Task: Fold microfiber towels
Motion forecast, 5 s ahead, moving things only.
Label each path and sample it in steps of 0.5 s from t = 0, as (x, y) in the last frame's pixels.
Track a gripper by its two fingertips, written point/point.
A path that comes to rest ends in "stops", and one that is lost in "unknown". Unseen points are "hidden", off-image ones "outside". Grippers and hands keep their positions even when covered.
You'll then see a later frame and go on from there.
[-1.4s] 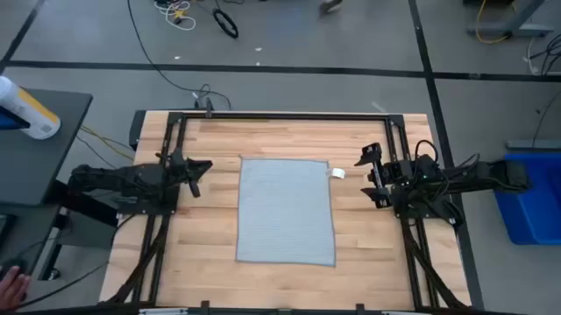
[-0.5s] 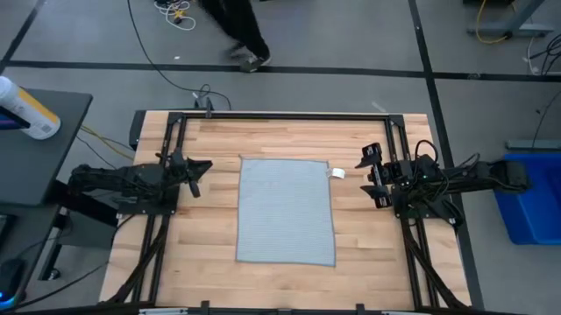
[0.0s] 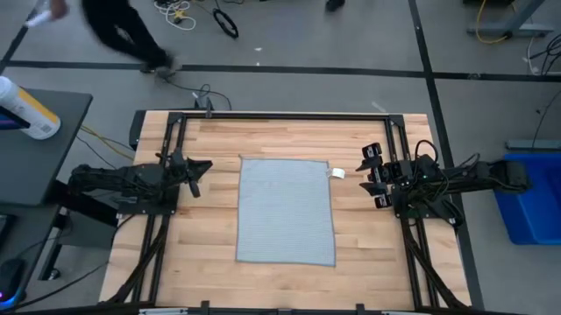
robot's left gripper: (212, 161)/(213, 163) (212, 161)/(213, 163) (211, 157)/(211, 158) (208, 153)/(208, 155) (208, 154)/(208, 156) (214, 166)/(214, 168) (220, 178)/(222, 183) (219, 170)/(222, 174) (220, 167)/(224, 172) (230, 165)/(235, 169) (239, 160)/(244, 161)
robot's right gripper: (360, 183)/(356, 170) (359, 180)/(357, 173) (358, 178)/(358, 176) (360, 174)/(359, 168) (366, 166)/(361, 158) (331, 192)/(329, 186) (324, 192)/(324, 187) (304, 200)/(307, 194) (285, 190)/(287, 185) (324, 170)/(329, 166) (328, 173)/(333, 169)

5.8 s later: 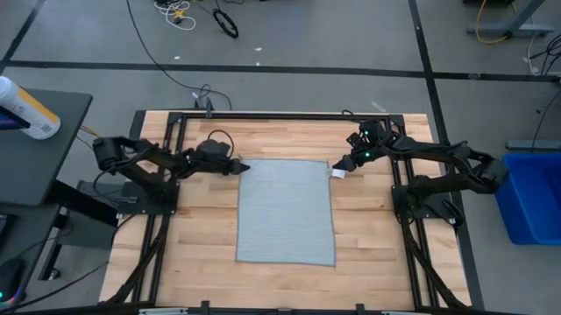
robot's right gripper: (333, 167)/(339, 163) (333, 171)/(340, 167) (331, 169)/(338, 165) (330, 169)/(336, 165) (325, 164)/(331, 161) (322, 168)/(328, 166) stops

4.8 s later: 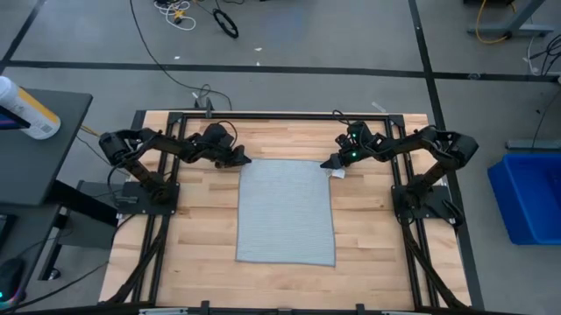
robot's left gripper: (246, 164)/(252, 162) (243, 168)/(249, 167) (240, 169)/(247, 168) (238, 160)/(244, 158) (230, 154)/(237, 152) (231, 156)/(238, 154) (236, 156)/(242, 153) (241, 152)/(247, 150) (241, 153)/(248, 150) stops
robot's right gripper: (320, 166)/(326, 164) (320, 168)/(326, 165) (320, 172)/(322, 170) (318, 175)/(323, 172) (318, 175)/(323, 172) (317, 174)/(322, 172) (317, 174)/(322, 171) (317, 174)/(322, 171) (318, 174)/(322, 171) stops

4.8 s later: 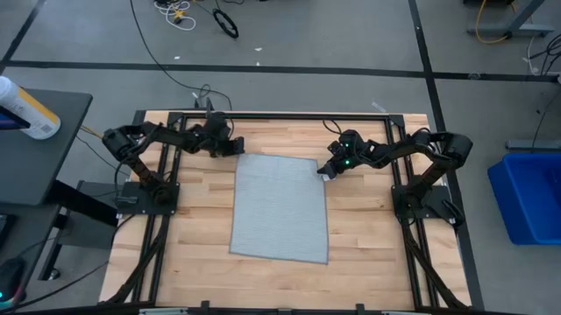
light blue microfiber towel: (280, 207) (280, 208) (280, 208) (280, 208) (279, 209) (279, 211) (279, 215) (280, 220) (280, 225) (280, 228) (280, 230)
robot's left gripper: (243, 153)/(246, 153) (247, 156)/(247, 156) (247, 151)/(247, 151) (245, 152)/(245, 152) (249, 153)/(249, 153) (246, 158)/(247, 159) (246, 164)/(246, 164) (247, 176)/(247, 176) (241, 184)/(241, 184) (240, 192)/(240, 192) (241, 197)/(241, 197)
robot's right gripper: (318, 174)/(318, 173) (317, 173)/(317, 173) (315, 179)/(315, 179) (313, 173)/(313, 173) (313, 171)/(313, 171) (311, 184)/(311, 184) (312, 187)/(312, 187) (316, 199)/(316, 199) (317, 209)/(317, 209) (318, 212)/(318, 212) (324, 215)/(324, 215)

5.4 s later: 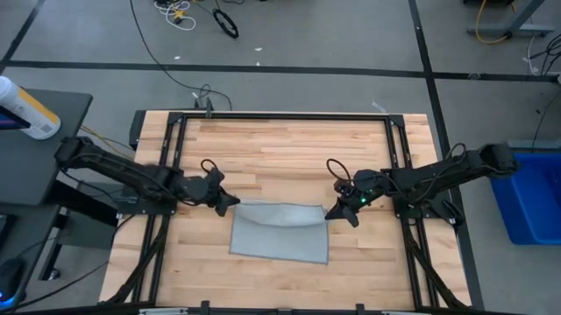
robot's left gripper: (240, 201)/(240, 201) (243, 214)/(244, 214) (238, 216)/(238, 216) (235, 217)/(235, 217) (235, 219)/(235, 219) (230, 218)/(230, 218) (228, 221)/(228, 221) stops
robot's right gripper: (325, 218)/(325, 218) (328, 221)/(328, 221) (332, 227)/(332, 227) (333, 235)/(333, 235) (330, 238)/(330, 238) (329, 238)/(329, 238) (330, 240)/(330, 240) (330, 244)/(330, 244) (330, 244)/(330, 244) (331, 247)/(331, 247) (332, 251)/(332, 248)

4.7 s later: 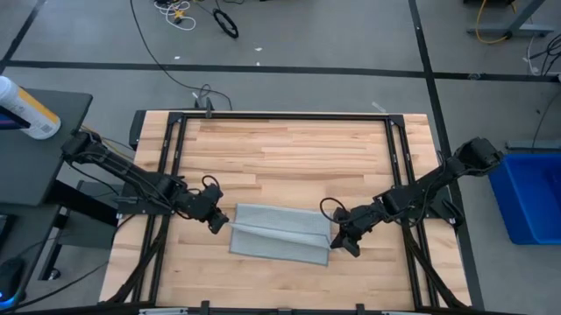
robot's left gripper: (228, 220)/(228, 221) (226, 219)/(229, 223) (234, 220)/(237, 224) (240, 220)/(244, 223) (240, 218)/(244, 222) (243, 207)/(247, 211) (243, 207)/(247, 210) (243, 208)/(247, 211) (246, 218)/(249, 220) (231, 229)/(235, 232) (234, 233)/(238, 235)

